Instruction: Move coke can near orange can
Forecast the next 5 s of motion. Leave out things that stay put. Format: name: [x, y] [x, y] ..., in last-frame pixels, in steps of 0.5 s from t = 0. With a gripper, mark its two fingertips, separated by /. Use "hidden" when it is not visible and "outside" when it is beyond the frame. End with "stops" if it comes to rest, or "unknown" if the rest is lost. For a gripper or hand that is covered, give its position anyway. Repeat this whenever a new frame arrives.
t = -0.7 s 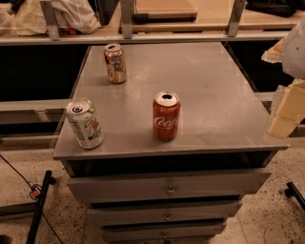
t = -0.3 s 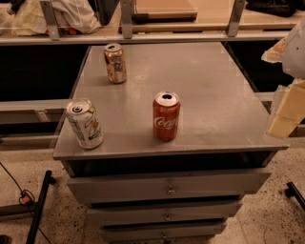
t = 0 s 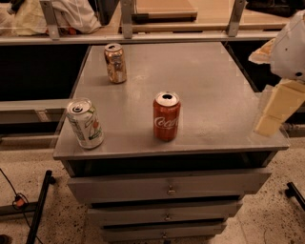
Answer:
red coke can: [166, 117] [166, 117] [166, 117] [166, 117] [166, 117] [161, 118] [155, 120] [155, 118] [158, 111] [168, 87] [171, 74]
robot gripper with cream fingers: [252, 135]/[249, 59] [223, 132]/[220, 63] [200, 133]/[201, 70] [183, 134]/[187, 79] [170, 131]/[175, 88] [162, 126]/[165, 91] [154, 122]/[154, 95] [155, 120]/[155, 94] [156, 113]/[155, 86] [166, 89]/[165, 64] [167, 74]/[169, 52]

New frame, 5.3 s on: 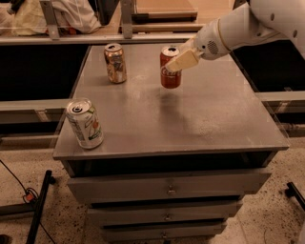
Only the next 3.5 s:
red coke can: [171, 67] [160, 68] [150, 68] [145, 69] [141, 70] [138, 71] stops
robot gripper with cream fingers: [167, 67]/[169, 48] [156, 67]/[158, 49] [145, 67]/[148, 51] [141, 68]/[144, 52] [137, 69]/[140, 53] [134, 72]/[137, 54] [133, 78]/[136, 54] [132, 81]/[135, 54]

